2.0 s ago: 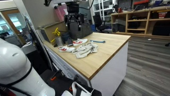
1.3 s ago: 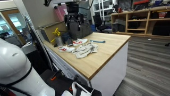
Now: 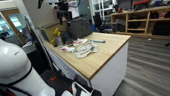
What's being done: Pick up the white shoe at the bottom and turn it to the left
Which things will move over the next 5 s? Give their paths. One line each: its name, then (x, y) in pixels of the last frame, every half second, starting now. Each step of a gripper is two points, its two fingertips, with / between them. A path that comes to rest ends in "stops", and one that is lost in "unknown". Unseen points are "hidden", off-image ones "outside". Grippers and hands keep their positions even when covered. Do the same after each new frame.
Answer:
gripper: (69, 26)/(62, 25) (69, 29)/(62, 27) (62, 34)/(59, 31) (59, 38)/(57, 35) (61, 39)/(59, 36) (59, 41)/(58, 38) (59, 42)/(60, 39) (60, 42)/(61, 38) (60, 43)/(61, 40) (60, 44)/(61, 41) (60, 47)/(61, 44)

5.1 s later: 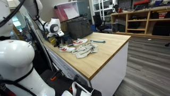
white sneaker with red stripes: (66, 49) (66, 49) (66, 49) (66, 49) (66, 49) (65, 49) (59, 49) (58, 47) (59, 45) (58, 43) (60, 44)
gripper: (59, 47)/(60, 43) (60, 46)/(61, 43) (62, 47)/(63, 43) (61, 47)/(63, 43) (62, 49)/(63, 47) (61, 49)/(62, 49) (52, 50)/(52, 50) (51, 50)/(51, 50) (54, 48)/(54, 48) (53, 46)/(53, 46) (57, 47)/(56, 47)

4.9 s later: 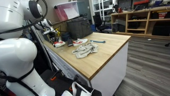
white sneaker with red stripes: (59, 44) (62, 45) (62, 49) stops
gripper: (56, 46)/(56, 46) (59, 47)/(58, 47) (59, 45)/(55, 46) (60, 40)/(55, 41) (63, 40)/(59, 39) (67, 41)/(64, 40) (70, 41)/(68, 38) (70, 36)/(68, 34) (67, 31)/(64, 31) (67, 34)/(63, 35) (71, 35)/(66, 37)

